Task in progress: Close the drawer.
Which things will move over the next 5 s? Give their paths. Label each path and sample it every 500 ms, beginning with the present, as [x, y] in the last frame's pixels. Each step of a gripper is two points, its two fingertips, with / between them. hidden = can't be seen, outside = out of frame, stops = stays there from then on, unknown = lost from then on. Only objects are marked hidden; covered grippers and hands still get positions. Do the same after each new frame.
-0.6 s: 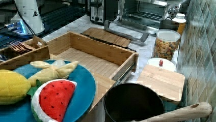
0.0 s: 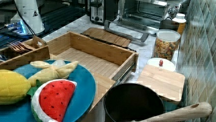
wooden drawer with black handle: [91, 58] [91, 58] [91, 58] [91, 58] [91, 58] [90, 59] [88, 61] [83, 64] [70, 74] [57, 83] [57, 83]
black robot gripper: outside outside [116, 28]/[118, 28] [116, 31]/[118, 32] [115, 38]/[118, 38] [109, 42]/[111, 42] [103, 45]/[106, 46] [99, 47]/[101, 47] [86, 55]/[88, 56] [73, 62]/[76, 63] [73, 63]/[76, 64]

